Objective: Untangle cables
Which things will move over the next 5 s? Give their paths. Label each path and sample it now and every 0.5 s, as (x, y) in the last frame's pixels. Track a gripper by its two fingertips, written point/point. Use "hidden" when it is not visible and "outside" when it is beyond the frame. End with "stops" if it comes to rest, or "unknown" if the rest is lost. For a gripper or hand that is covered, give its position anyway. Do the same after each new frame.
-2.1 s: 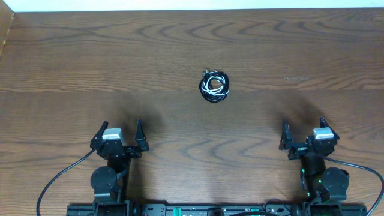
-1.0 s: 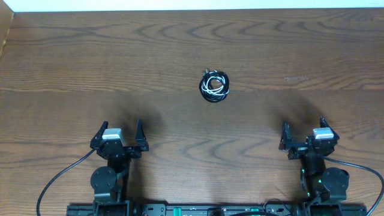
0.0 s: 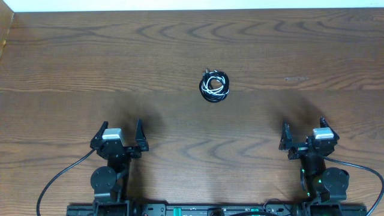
long black cable: (214, 87) (214, 87) (214, 87) (214, 87) (214, 87) (214, 87) (214, 87) (214, 87) (214, 86) (221, 80) (230, 69)
white cable: (215, 85) (215, 85) (215, 85) (215, 85) (215, 85) (215, 85) (215, 85) (215, 85) (214, 84) (222, 82) (232, 79)
thin coiled black cable: (214, 86) (214, 86) (214, 86) (214, 86) (214, 86) (214, 86) (214, 86) (214, 86) (213, 85) (221, 84) (229, 81)
robot's left gripper: (109, 122)/(140, 121) (111, 121)/(142, 121) (115, 115)/(153, 133) (133, 109)/(162, 111) (133, 110)/(159, 93) (129, 104)/(155, 88) (130, 91)/(155, 76) (137, 92)/(163, 79) (137, 94)/(163, 81) (151, 96)/(177, 85) (156, 97)/(182, 86)
robot's right gripper: (285, 122)/(318, 119) (273, 126)/(303, 117) (278, 143)/(313, 117) (258, 119)/(279, 108) (238, 112)/(264, 114) (220, 62)/(249, 65) (219, 80)/(235, 82) (221, 87)/(228, 88) (224, 90)/(224, 90) (223, 61)/(223, 61) (220, 18)/(220, 18)

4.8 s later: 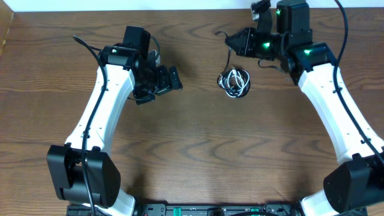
long black cable: (232, 74) (228, 61) (229, 54) (240, 57) (245, 57) (244, 56) (244, 54) (245, 54) (245, 54) (243, 55) (240, 56)
white cable: (235, 82) (227, 76) (222, 73) (224, 78) (226, 83) (226, 83) (227, 84) (228, 85) (228, 86) (229, 87) (230, 90)
thin coiled black cable: (234, 83) (222, 77) (216, 75) (219, 79) (221, 82) (221, 83) (221, 83) stops
robot's left gripper: (156, 97)/(182, 86) (156, 98)/(182, 88) (155, 98)/(181, 88) (170, 93)/(191, 87) (211, 66)/(226, 74) (243, 50)/(261, 70) (254, 47)/(266, 57) (256, 48)/(267, 58) (260, 46)/(276, 64) (266, 54)/(272, 61) (266, 55)/(267, 56)
robot's right gripper: (226, 40)/(226, 40) outside outside outside outside outside outside outside outside outside outside

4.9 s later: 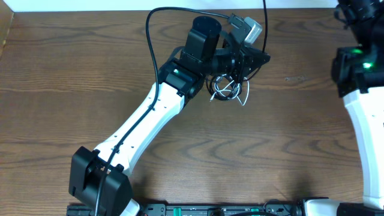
long black cable: (242, 56) (228, 56) (214, 56) (220, 52) (211, 49) (201, 48) (196, 49) (193, 49) (193, 47) (193, 47) (196, 47)
white cable: (230, 89) (229, 96) (229, 104) (229, 103) (227, 101) (226, 105) stops
thin coiled black cable: (223, 85) (222, 89) (220, 93) (220, 92) (220, 92) (220, 96) stops
robot's left gripper: (268, 57)/(269, 58) (244, 4)/(245, 5) outside outside outside outside outside outside outside outside outside
robot's right gripper: outside outside (254, 52)/(271, 54) (218, 70)/(237, 50) (222, 49)/(223, 49) (211, 76)/(227, 53) (223, 66)/(245, 44) (205, 75)/(224, 50) (198, 60)/(201, 57) (191, 60)/(212, 38) (196, 51)/(205, 41)

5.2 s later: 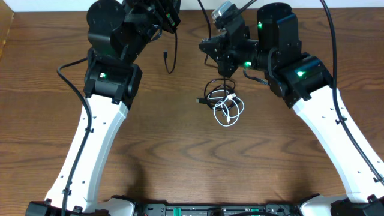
long black cable: (198, 47) (221, 55) (238, 61) (244, 54) (236, 37) (225, 61) (204, 77) (193, 87) (185, 98) (182, 102) (182, 102)
robot's left gripper: outside (169, 21)/outside (191, 31)/(202, 25) (167, 36)/(179, 30) (162, 30)/(179, 26) (150, 40)/(171, 39) (95, 58)/(119, 43) (99, 92)/(123, 75) (116, 107)/(136, 97) (125, 108)/(140, 103) (132, 109)/(146, 106)
robot's right gripper: (200, 45)/(200, 45) (227, 28)/(227, 28) (228, 7)/(228, 7) outside outside (205, 30)/(205, 30) (165, 74)/(165, 74) (155, 70)/(174, 72) (223, 61)/(241, 76) (225, 67)/(244, 79) (225, 67)/(244, 79)

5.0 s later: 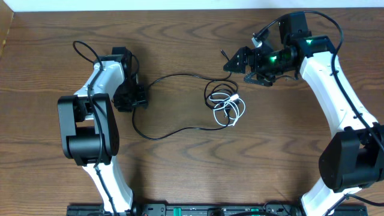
long black cable: (182, 102) (182, 99) (158, 64) (149, 48) (154, 43) (159, 43) (151, 47) (139, 53) (130, 54) (130, 54) (127, 54)
white cable: (228, 109) (228, 109) (210, 111) (181, 114) (176, 117) (176, 117) (180, 122) stops
thin coiled black cable: (221, 97) (221, 97) (209, 99) (188, 108) (181, 116) (180, 115) (179, 116) (176, 118) (175, 118) (175, 118) (174, 114)
robot's left gripper: (132, 109)/(146, 106) (138, 104)/(139, 103) (118, 28)/(119, 28) outside outside outside outside outside outside outside outside
robot's right gripper: (225, 67)/(244, 79) (225, 67)/(244, 79) (226, 69)/(244, 80) (221, 75)/(242, 83) (183, 93)/(209, 93) (179, 100)/(205, 101) (183, 119)/(197, 119) (220, 95)/(237, 99) (173, 139)/(185, 124) (169, 131)/(178, 115) (176, 116)/(181, 110)

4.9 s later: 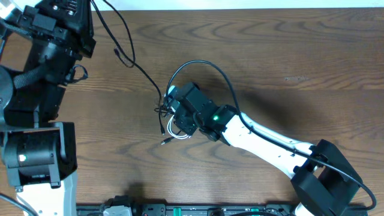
long black cable: (127, 54) (127, 55) (129, 53) (137, 33) (145, 13) (135, 18) (121, 29) (106, 40) (103, 42) (102, 40) (90, 37)
white cable: (181, 121) (177, 123) (230, 97) (226, 101) (223, 104) stops
thin coiled black cable: (175, 115) (172, 109) (234, 91) (229, 96) (224, 100) (222, 101) (222, 100) stops
robot's left gripper: outside outside outside outside outside outside (10, 50)/(32, 31) (95, 54)/(112, 35) (125, 60)/(139, 39) (127, 50)/(129, 46) (77, 51)/(92, 32)
robot's right gripper: (176, 117)/(181, 111) (180, 107)/(180, 107) (237, 81)/(237, 81) (213, 91)/(242, 85) (208, 100)/(236, 95) (213, 110)/(241, 105) (213, 112)/(242, 108) (213, 113)/(241, 108) (215, 118)/(243, 113) (216, 120)/(244, 115) (218, 125)/(247, 120)

